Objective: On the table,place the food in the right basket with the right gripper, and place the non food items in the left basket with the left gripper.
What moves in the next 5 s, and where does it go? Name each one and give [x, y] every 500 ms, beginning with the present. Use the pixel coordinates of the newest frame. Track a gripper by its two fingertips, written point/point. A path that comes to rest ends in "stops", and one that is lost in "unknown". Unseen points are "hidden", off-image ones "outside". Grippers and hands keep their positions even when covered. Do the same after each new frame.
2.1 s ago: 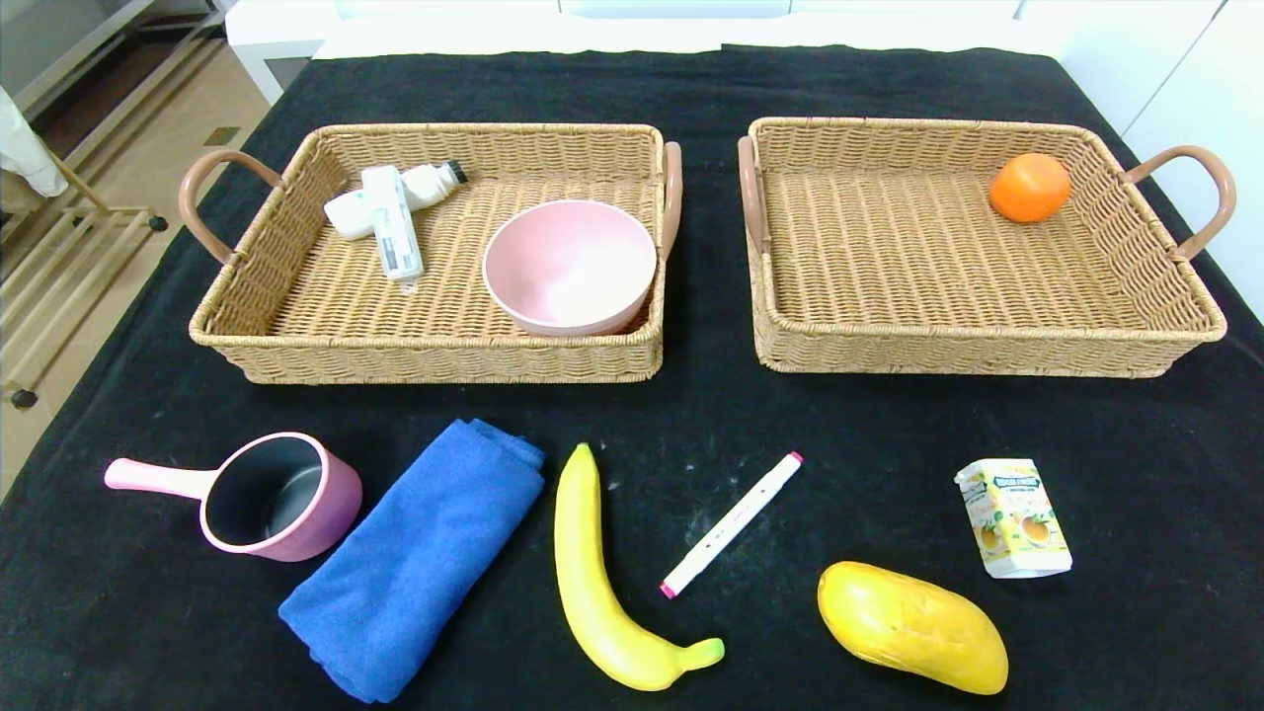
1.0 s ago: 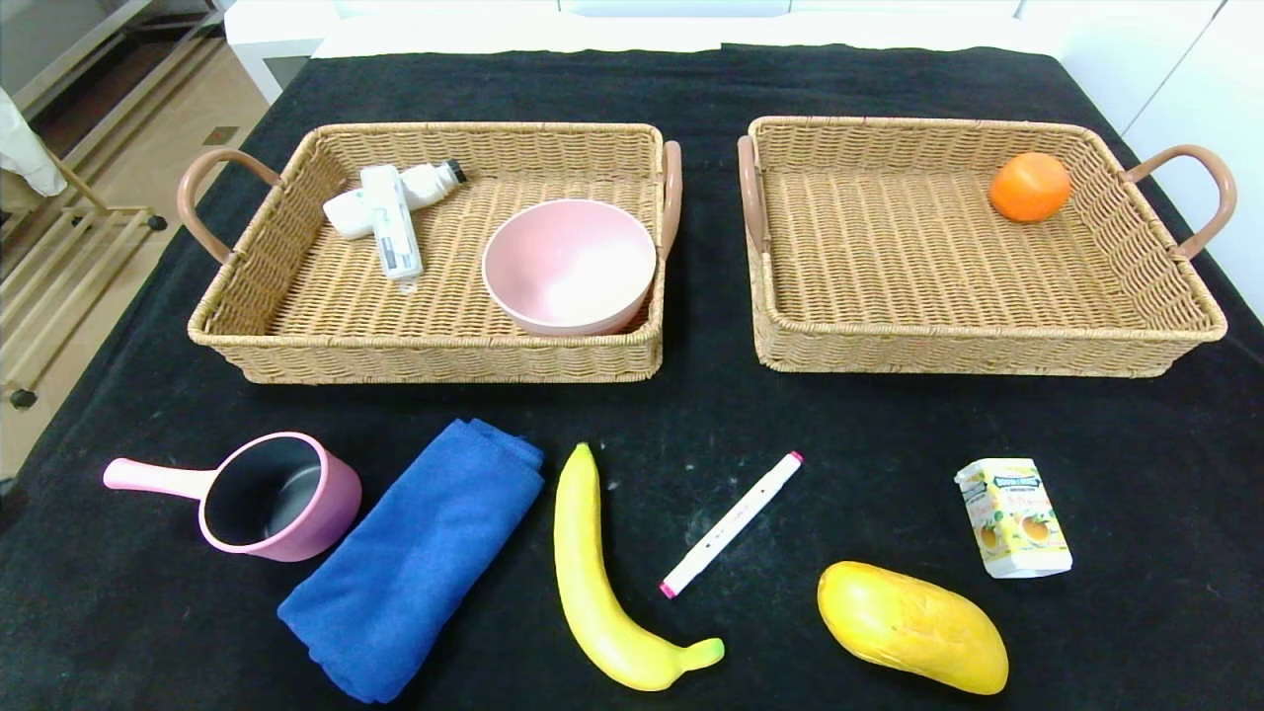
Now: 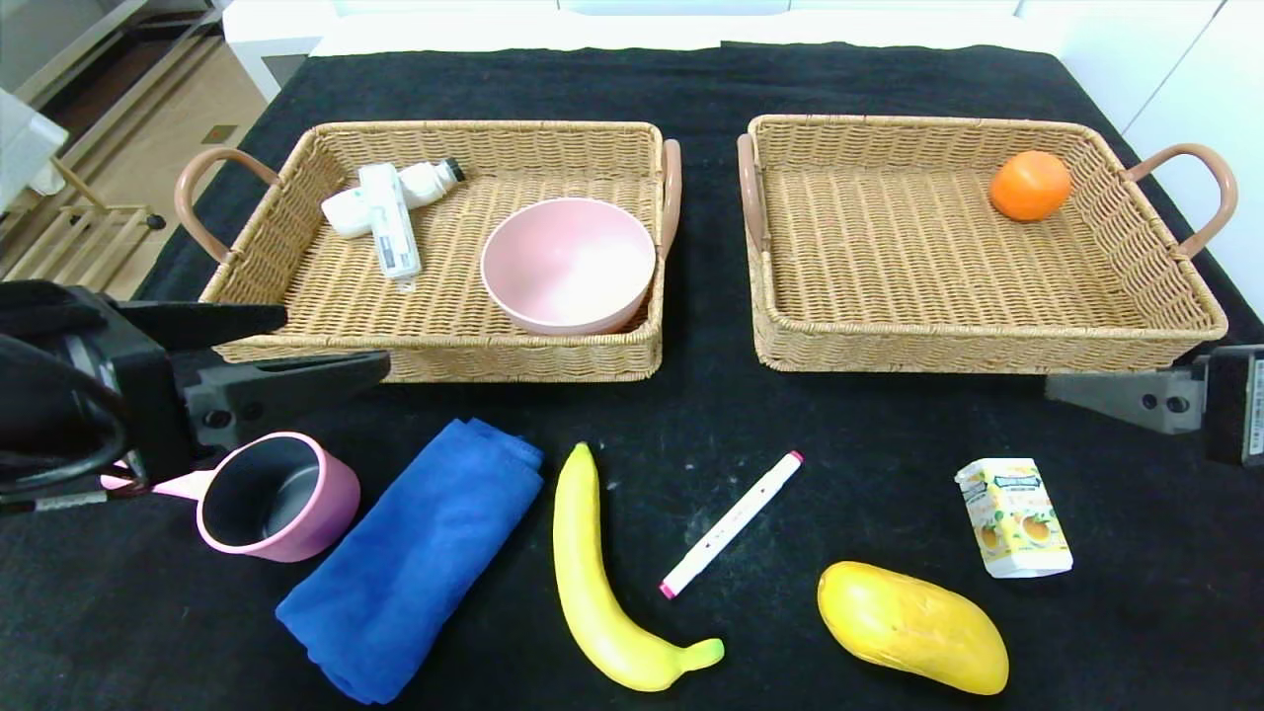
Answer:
small juice carton: [1013, 517] [1013, 517] [1013, 517] [1013, 517] [1013, 517] [1014, 517] [1018, 513] [1045, 462] [1077, 334] [1049, 235] [1002, 202]
left gripper: [391, 357]/[288, 314] [463, 368]/[369, 308] stops
right gripper: [1045, 389]/[1057, 377] [1010, 410]/[1021, 400] [983, 450]/[995, 439] [958, 495]/[976, 480] [944, 511]/[983, 487] [950, 513]/[986, 489] [965, 507]/[986, 486] [989, 454]/[1008, 436] [1019, 326]/[1036, 308] [999, 227]/[1017, 209] [963, 194]/[982, 178]

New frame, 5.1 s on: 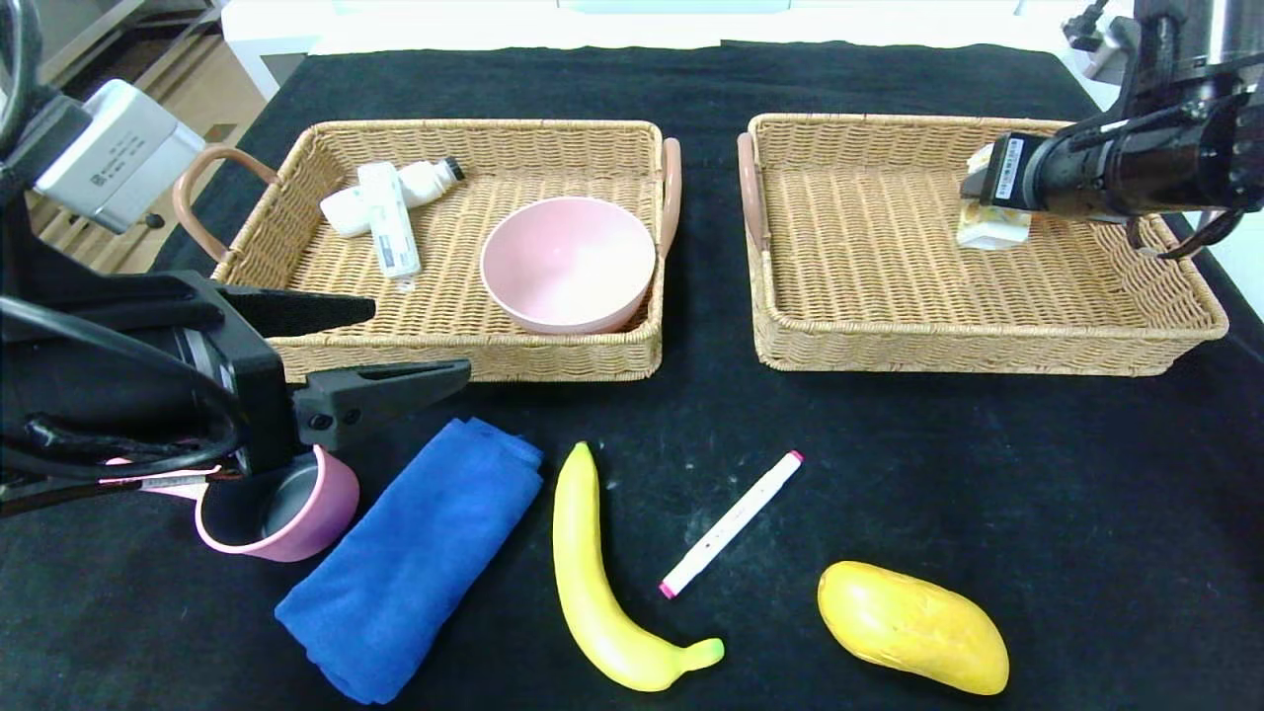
small juice carton: [995, 198] [966, 207] [946, 231] stops
right gripper: [958, 190]/[978, 174] [936, 196]/[958, 179] [926, 198]/[960, 174] [930, 186]/[967, 168] [936, 249]/[993, 221] [948, 384]/[1027, 317] [927, 520]/[988, 418] [902, 610]/[953, 492] [877, 664]/[929, 539] [865, 678]/[920, 552] [856, 689]/[912, 564]

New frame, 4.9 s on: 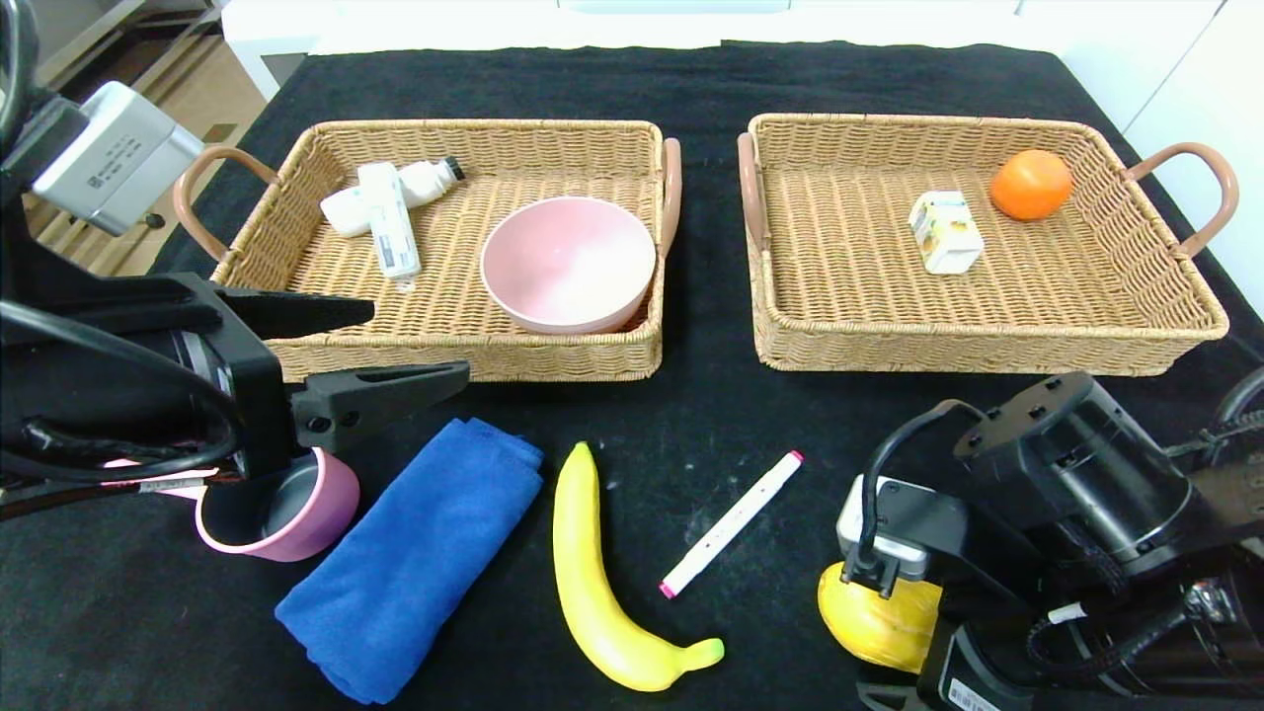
yellow mango: [912, 626] [909, 624] [912, 603] [921, 550] [971, 414] [1028, 282] [1048, 230] [1055, 205] [1049, 213] [1006, 244] [1007, 247]
right gripper: [855, 691]/[912, 563] [863, 675]/[911, 568] [867, 649]/[915, 550] [870, 592]/[926, 501] [912, 435]/[983, 370] [968, 294]/[1036, 255] [991, 235]/[1054, 208] [1002, 205]/[1060, 185] [993, 211]/[1057, 190] [984, 213]/[1045, 190] [987, 211]/[1045, 194]

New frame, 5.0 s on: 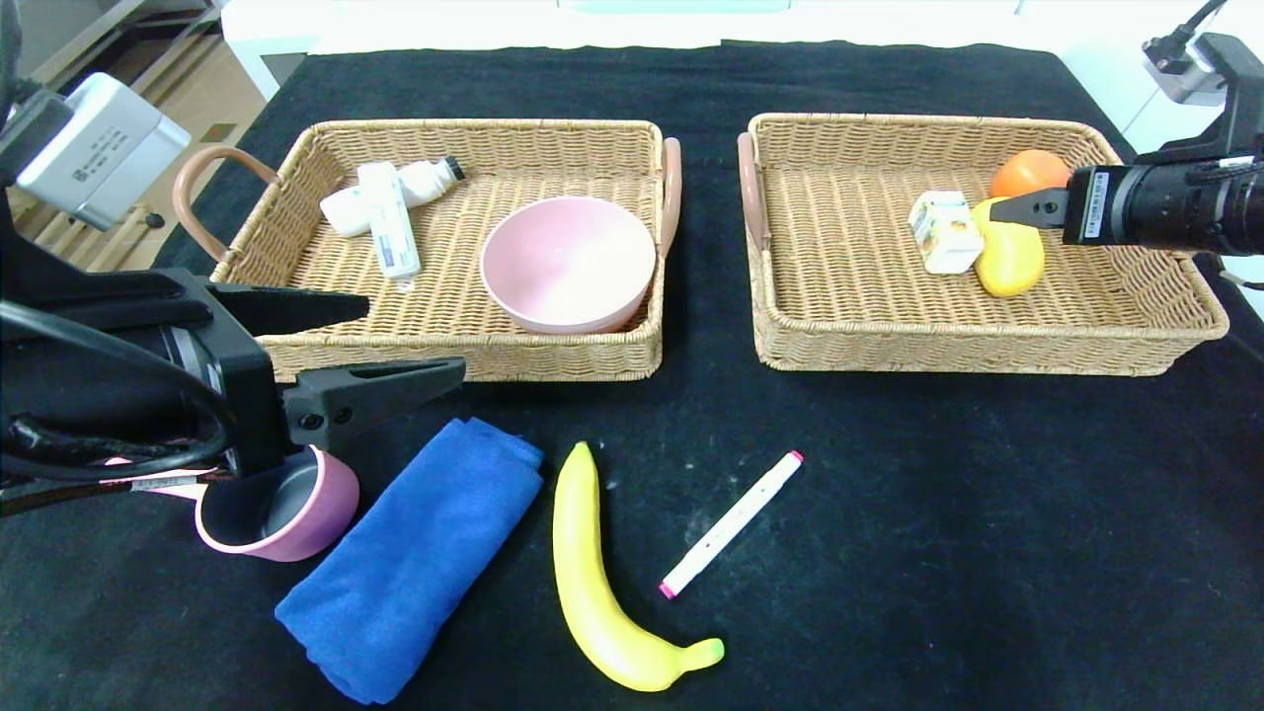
left gripper: [466, 365]/[371, 304] [467, 370]/[373, 310] [470, 376]/[375, 316] [472, 397]/[377, 329] [470, 444]/[378, 363] [469, 491]/[379, 397] [477, 530]/[386, 432] [494, 554]/[396, 464] [506, 564]/[394, 483] [497, 570]/[391, 499] [470, 570]/[397, 519]
right gripper: [987, 211]/[1045, 194] [1024, 266]/[1100, 240] [1053, 326]/[1137, 289] [1062, 377]/[1142, 327] [1059, 395]/[1137, 341] [1056, 412]/[1132, 355] [1055, 421]/[1130, 361] [1054, 422]/[1129, 363] stops

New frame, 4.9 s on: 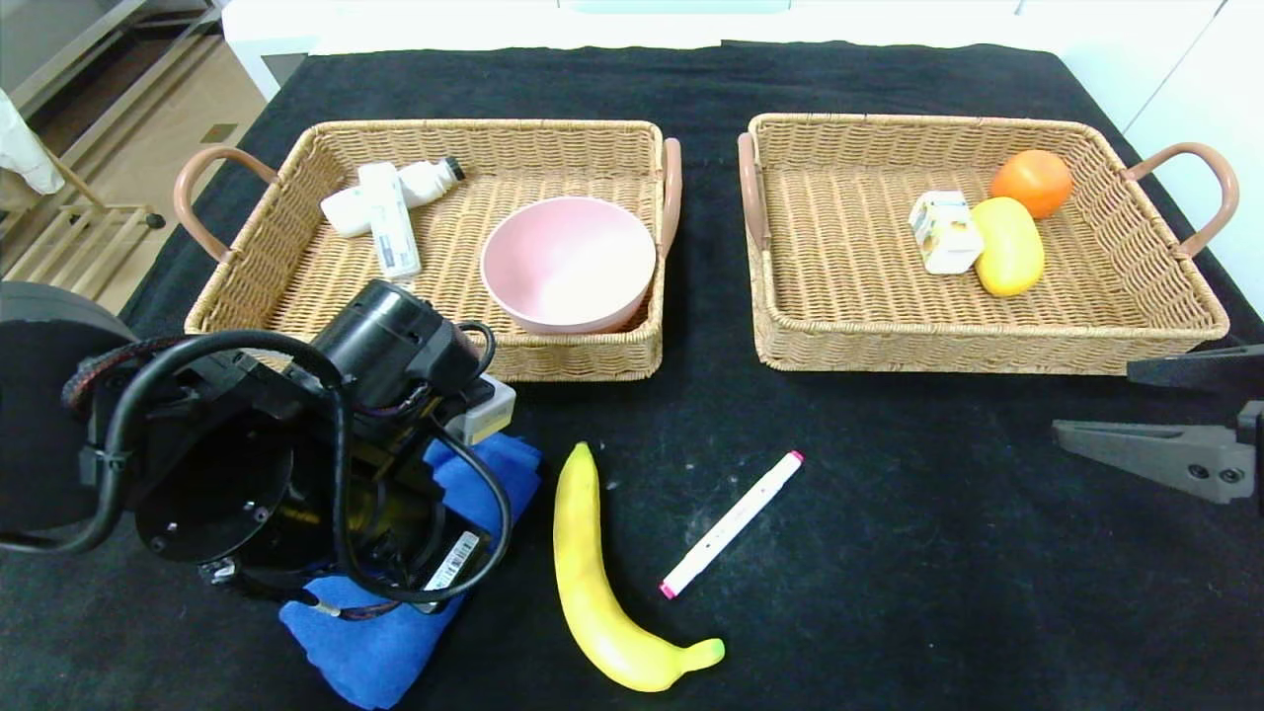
folded blue towel: [411, 565] [413, 565] [411, 563] [416, 505] [401, 375] [385, 223] [389, 163] [403, 157] [410, 172] [434, 188] [461, 205]
left gripper: [480, 573]/[391, 511] [446, 563]/[413, 539] [444, 559]/[411, 535] [447, 502]/[415, 479] [452, 361]/[425, 338] [432, 219]/[414, 200] [431, 163]/[417, 147] [439, 157]/[425, 143] [449, 172]/[433, 156] [448, 188]/[412, 157] [445, 205]/[387, 155]
right gripper: [1051, 431]/[1126, 369] [1049, 430]/[1124, 369] [1051, 429]/[1126, 369] [1053, 428]/[1128, 367] [1061, 425]/[1138, 363] stops

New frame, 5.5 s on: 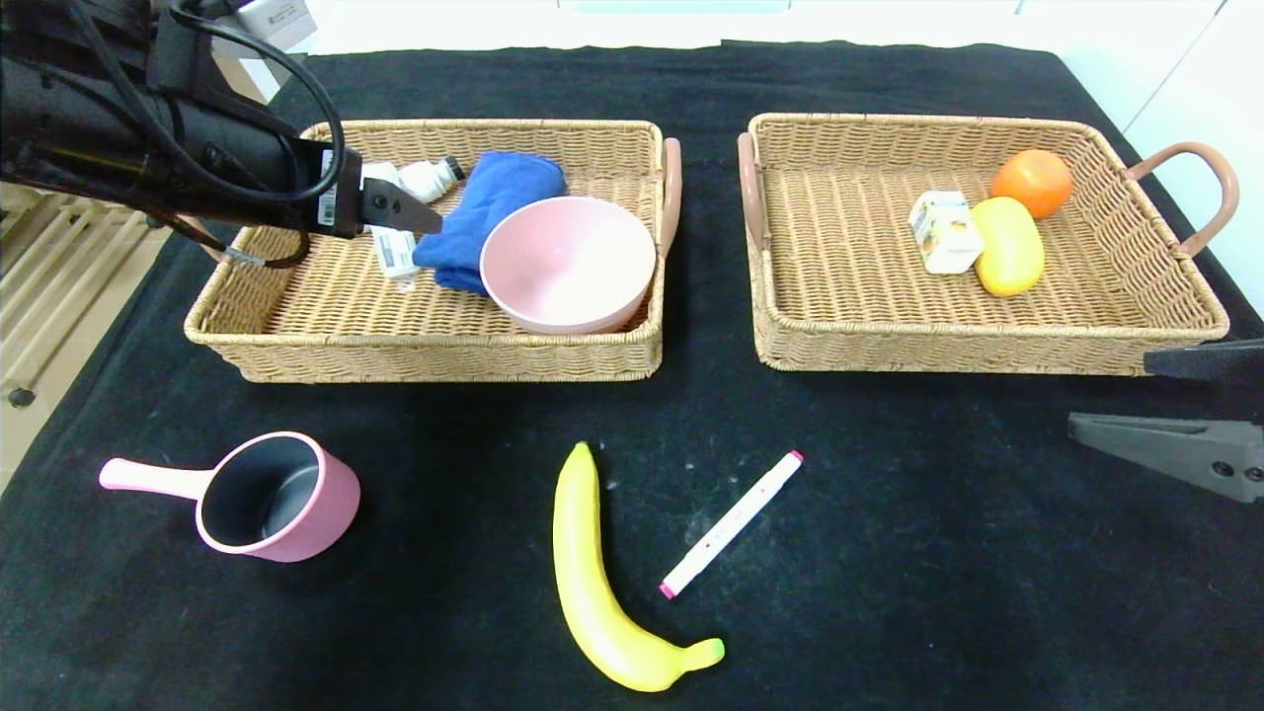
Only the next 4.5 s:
small pink saucepan: [261, 494] [261, 494] [261, 494] [261, 494] [261, 494] [261, 494] [261, 494] [241, 509] [245, 502] [241, 425]
left gripper: [442, 223]/[359, 154] [378, 323]/[306, 239] [358, 441]/[288, 354] [378, 498]/[299, 415] [385, 535]/[300, 452] [370, 530]/[297, 465] [338, 541]/[290, 494] [322, 533]/[296, 505] [324, 525]/[298, 498] [340, 454]/[312, 429]

